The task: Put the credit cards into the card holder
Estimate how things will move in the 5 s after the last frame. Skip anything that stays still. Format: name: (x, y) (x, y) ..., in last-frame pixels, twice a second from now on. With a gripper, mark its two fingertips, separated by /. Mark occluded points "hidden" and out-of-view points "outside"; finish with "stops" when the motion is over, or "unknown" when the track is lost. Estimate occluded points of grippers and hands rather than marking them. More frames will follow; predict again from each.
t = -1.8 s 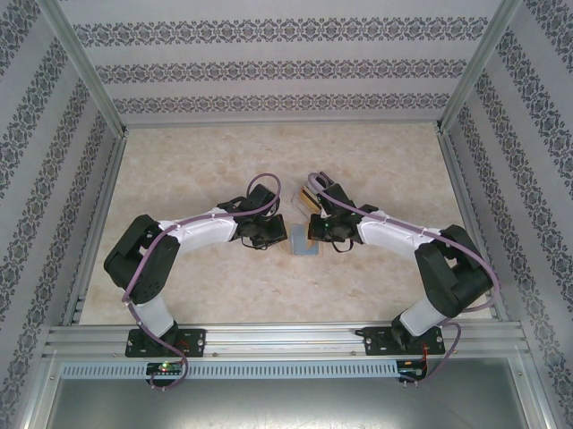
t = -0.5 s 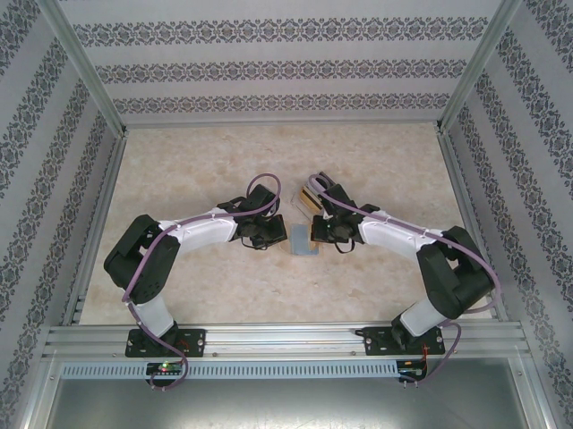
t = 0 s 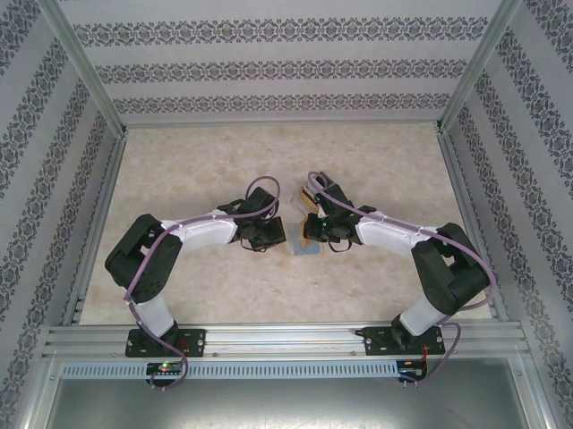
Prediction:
robot's left gripper: (282, 241)/(282, 241) (282, 245)/(283, 244) (282, 245)/(283, 245) (280, 246)/(284, 244) (263, 242)/(277, 236) (272, 242)/(277, 240) stops
robot's right gripper: (306, 233)/(306, 233) (302, 229)/(303, 229) (306, 220)/(306, 220) (305, 238)/(305, 238) (304, 237)/(304, 237) (306, 233)/(306, 234) (302, 237)/(303, 237) (301, 237)/(301, 237) (300, 237)/(300, 237) (300, 239)/(300, 239) (304, 241)/(304, 241)

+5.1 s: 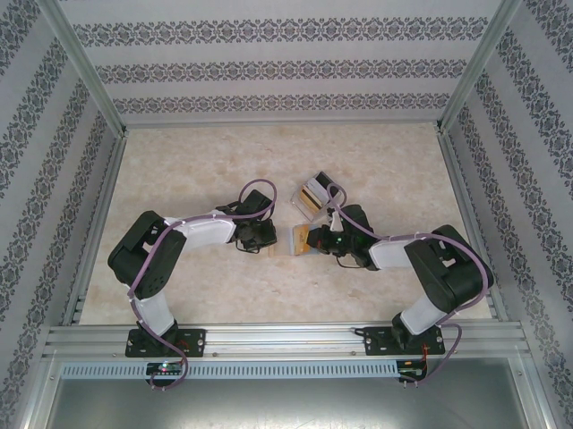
orange credit card: (304, 239) (301, 238) (298, 237) (298, 238) (295, 239) (290, 239) (287, 240) stops
robot's left gripper: (270, 242)/(272, 242) (270, 242)/(272, 242) (270, 242)/(272, 242) (270, 242)/(272, 242) (270, 242)/(272, 242) (270, 242)/(272, 242) (270, 242)/(272, 242) (270, 242)/(272, 242) (270, 242)/(271, 241) (261, 238)/(272, 236) (260, 209)/(275, 205)
robot's right gripper: (306, 239)/(306, 239) (302, 240)/(302, 240) (300, 238)/(300, 238) (301, 235)/(301, 235) (295, 239)/(295, 239) (291, 238)/(295, 241) (296, 241)/(297, 242) (292, 241)/(295, 241) (309, 242)/(313, 242) (319, 195)/(329, 196) (327, 174)/(342, 177)

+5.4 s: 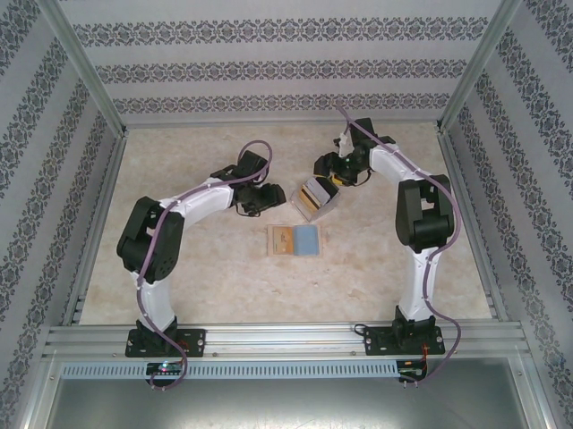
white patterned credit card: hidden hidden hidden hidden hidden (301, 204) (301, 203) (302, 201) (306, 194) (309, 186) (305, 184)
clear box of cards: (316, 197) (299, 206) stops
robot's left gripper: (265, 208)/(281, 202) (272, 203)/(286, 196) (273, 208)/(283, 203) (275, 207)/(283, 203) (276, 207)/(283, 203) (276, 208)/(283, 203) (276, 207)/(284, 203) (276, 207)/(284, 203) (274, 205)/(285, 199) (281, 195)/(292, 185) (294, 185)/(299, 176)
robot's right gripper: (316, 174)/(330, 181) (303, 185)/(316, 191) (308, 178)/(319, 178) (298, 195)/(307, 192) (296, 201)/(307, 196) (298, 197)/(308, 192) (300, 195)/(306, 191) (300, 192)/(300, 192) (313, 186)/(313, 186) (316, 182)/(316, 182) (311, 180)/(311, 180)

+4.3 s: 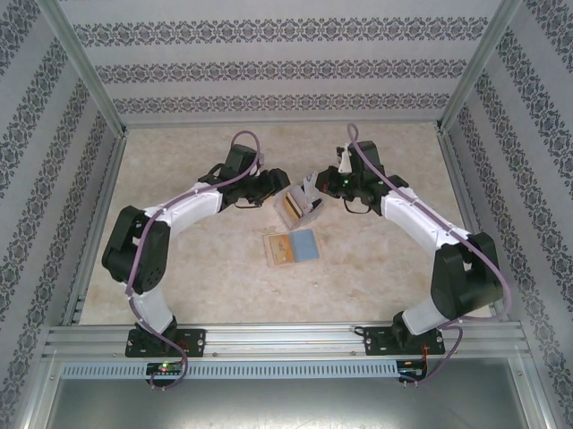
white patterned credit card: (311, 187) (307, 185) (303, 182) (294, 214) (288, 242) (289, 244) (290, 245) (291, 245) (296, 245) (299, 245) (301, 246)
robot's left gripper: (274, 193)/(288, 184) (291, 189)/(297, 179) (297, 182)/(298, 179) (288, 205)/(288, 205) (284, 240)/(284, 240) (284, 242)/(284, 242) (287, 241)/(287, 241) (286, 242)/(286, 242) (291, 241)/(293, 241) (293, 243)/(299, 240) (293, 246)/(302, 242)
robot's right gripper: (316, 183)/(316, 183) (314, 182)/(314, 183) (309, 179)/(309, 179) (309, 205)/(313, 208) (311, 236)/(315, 237) (314, 241)/(319, 242) stops

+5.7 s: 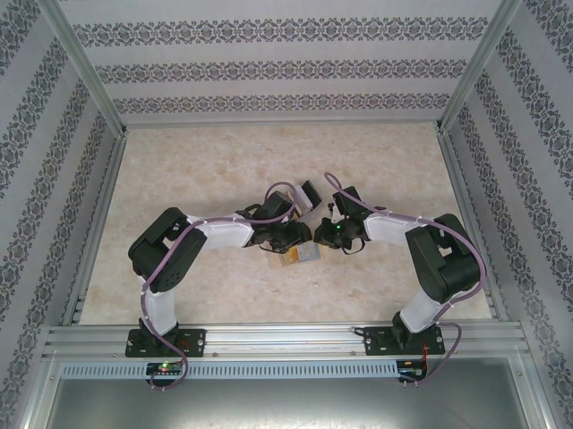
robot's left gripper: (300, 246)/(310, 241) (289, 249)/(305, 244) (287, 247)/(304, 242) (293, 246)/(303, 243) (297, 248)/(304, 245) (290, 238)/(303, 234) (270, 213)/(282, 206) (276, 216)/(287, 209) stops
robot's right gripper: (316, 241)/(319, 242) (318, 240)/(320, 242) (317, 239)/(321, 241) (319, 238)/(323, 239) (319, 239)/(322, 241) (321, 233)/(328, 236) (317, 187)/(330, 188) (312, 192)/(325, 192) (311, 194)/(325, 192) (313, 192)/(326, 190) (315, 190)/(326, 188)

